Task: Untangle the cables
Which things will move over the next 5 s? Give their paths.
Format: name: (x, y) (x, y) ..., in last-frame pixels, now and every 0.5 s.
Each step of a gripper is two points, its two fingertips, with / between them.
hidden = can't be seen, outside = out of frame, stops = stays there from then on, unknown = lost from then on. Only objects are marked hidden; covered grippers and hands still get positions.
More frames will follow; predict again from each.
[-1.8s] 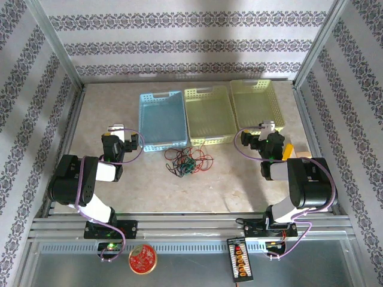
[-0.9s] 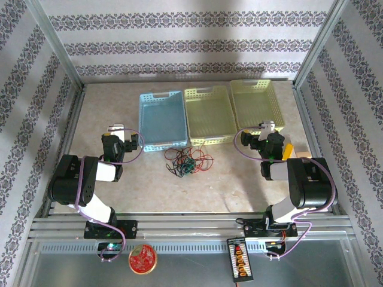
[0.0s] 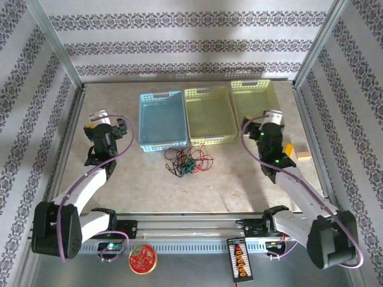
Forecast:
red cable: (193, 158) (193, 158) (193, 158) (195, 157) (200, 155) (220, 148) (245, 135) (273, 105) (286, 69) (280, 66) (275, 63)
red cable: (197, 163) (197, 163) (197, 163) (198, 163) (199, 165) (204, 168) stops
red cable: (187, 158) (187, 158) (187, 158) (187, 158) (188, 158) (194, 158) (197, 158) stops
robot's left gripper: (94, 123)/(117, 117) (159, 144)/(179, 148) (172, 154)/(191, 162) (172, 161)/(189, 169) (179, 165)/(182, 167) (182, 166)/(183, 166) stops
robot's right gripper: (250, 117)/(271, 122) (203, 156)/(216, 152) (200, 153)/(208, 151) (202, 154)/(203, 154) (216, 147)/(216, 147) (259, 133)/(259, 133) (290, 117)/(290, 117) (312, 79)/(312, 79) (316, 23)/(316, 23) (314, 11)/(314, 11) outside

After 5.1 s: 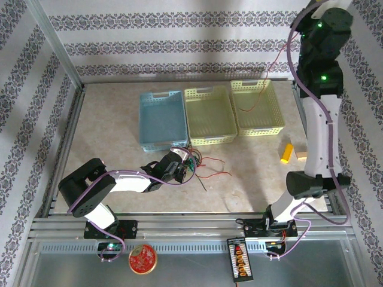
red cable: (274, 63) (253, 84) (248, 109) (251, 108) stops
red cable: (204, 169) (204, 169) (204, 169) (204, 169) (204, 169) (204, 169) (205, 170) (208, 172) (221, 160) (234, 146) (254, 138)
robot's right gripper: (318, 0)/(318, 0) (264, 45)/(264, 45) (259, 81)/(259, 81) (259, 97)/(259, 97) (254, 104)/(264, 105) (216, 153)/(226, 152) (198, 180)/(206, 176) (201, 179)/(201, 179) (225, 154)/(225, 154) (250, 139)/(250, 139) (271, 120)/(271, 120)

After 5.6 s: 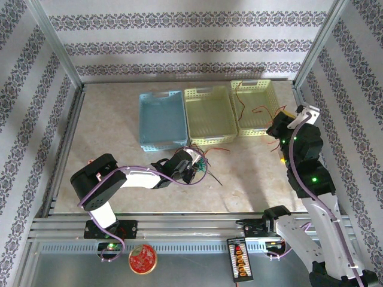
red cable: (278, 129) (274, 119) (282, 111) (285, 107) (272, 108) (265, 111) (259, 115) (253, 118) stops
red cable: (202, 152) (202, 152) (202, 152) (202, 152) (202, 152) (201, 153) (199, 154) (197, 155) stops
green cable: (202, 166) (202, 166) (202, 166) (204, 165) (204, 165) (203, 167) (201, 168) (199, 170) (195, 173) stops
black cable: (194, 160) (194, 160) (194, 160) (196, 160) (196, 160) (194, 162) (191, 164) (189, 167) (185, 172) stops
black cable: (197, 163) (197, 163) (197, 163) (199, 162) (199, 162) (197, 164) (195, 166) (193, 168) (188, 173) stops
robot's left gripper: (194, 168)/(194, 169) (194, 168)/(194, 169) (194, 169)/(195, 169) (196, 169)/(196, 169) (196, 169)/(196, 169) (195, 169)/(196, 169) (195, 169)/(196, 170) (188, 175)/(189, 176) (183, 171)/(192, 179) (155, 153)/(171, 154) (154, 159)/(173, 160)
robot's right gripper: (281, 112)/(281, 112) (296, 88)/(296, 88) (295, 81)/(295, 81) (292, 79)/(292, 79) (274, 80)/(274, 80) (254, 95)/(255, 95) (246, 104)/(255, 106) (218, 149)/(226, 150) (199, 155)/(207, 154) (194, 155)/(202, 152) (195, 157)/(201, 156)

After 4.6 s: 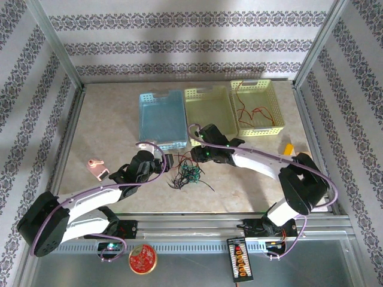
red cable: (193, 158) (196, 156) (199, 154) (215, 132) (241, 97) (252, 87) (250, 108) (252, 111) stops
robot's left gripper: (153, 154)/(170, 155) (158, 159)/(176, 162) (163, 161)/(182, 167) (165, 162)/(184, 168) (166, 162)/(185, 168) (168, 163)/(186, 170) (168, 163)/(187, 170) (169, 162)/(187, 170) (170, 161)/(187, 169) (174, 161)/(188, 168) (175, 161)/(188, 167)
robot's right gripper: (194, 154)/(201, 152) (196, 157)/(201, 156) (200, 151)/(200, 151) (223, 122)/(223, 122) (267, 89)/(267, 89) (264, 79)/(264, 79) (261, 98)/(268, 99) (246, 111)/(255, 113) (203, 163)/(211, 161) (194, 171)/(200, 168) (201, 173)/(201, 173)

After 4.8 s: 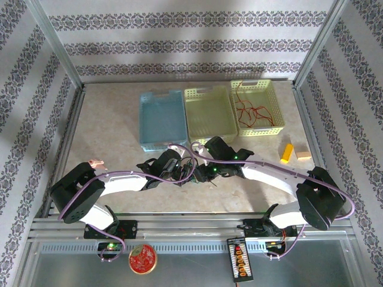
green cable: (196, 173) (197, 172) (210, 164) (220, 157) (223, 156) (222, 152) (224, 155) (227, 160) (225, 158) (221, 159) (220, 164)
black cable: (185, 172) (187, 170) (200, 164) (208, 157) (212, 154) (212, 154) (209, 160) (208, 166) (202, 162) (192, 160) (189, 161)
black cable: (189, 171) (191, 169) (204, 163) (213, 156) (216, 154) (216, 153) (214, 159) (214, 165) (211, 160) (205, 161) (204, 165)
robot's left gripper: (174, 161)/(188, 168) (179, 165)/(185, 168) (195, 160)/(195, 160) (182, 167)/(188, 170) (196, 154)/(210, 166) (210, 157)/(213, 160) (206, 161)/(206, 161) (196, 178)/(196, 178) (192, 177)/(192, 177) (171, 160)/(171, 160) (159, 159)/(160, 159)
robot's right gripper: (196, 175)/(201, 173) (205, 166)/(205, 166) (225, 148)/(225, 148) (238, 138)/(238, 138) (231, 140)/(231, 140) (230, 142)/(230, 142) (244, 138)/(244, 138) (264, 139)/(264, 139) (270, 140)/(270, 140) (279, 155)/(279, 155) (284, 165)/(284, 165)

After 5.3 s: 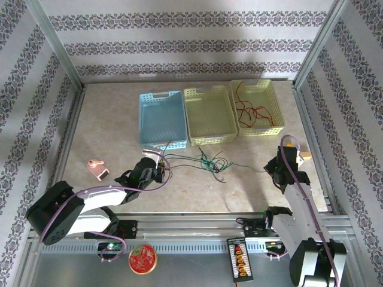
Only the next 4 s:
green cable: (220, 166) (221, 158) (221, 156) (223, 155) (225, 156) (233, 156) (239, 158) (245, 158) (240, 157)
black cable: (189, 160) (197, 155) (198, 155) (198, 154) (188, 156) (180, 155) (174, 152) (175, 144) (188, 152)
black cable: (205, 166) (209, 161) (210, 160) (211, 160) (213, 163) (220, 164) (225, 168) (231, 171) (226, 170)
robot's left gripper: (162, 163)/(162, 163) (175, 164)/(175, 164) (178, 163)/(178, 163) (178, 165)/(178, 165) (163, 159)/(163, 159) (140, 155)/(140, 155) (129, 144)/(129, 144) (115, 125)/(116, 125) (166, 135)/(166, 135)
robot's right gripper: (274, 167)/(275, 169) (245, 153)/(256, 157) (223, 159)/(235, 159) (225, 160)/(232, 160) (232, 157)/(232, 157) (250, 160)/(250, 160) (257, 162)/(257, 162) (262, 163)/(262, 163) (249, 156)/(257, 160)

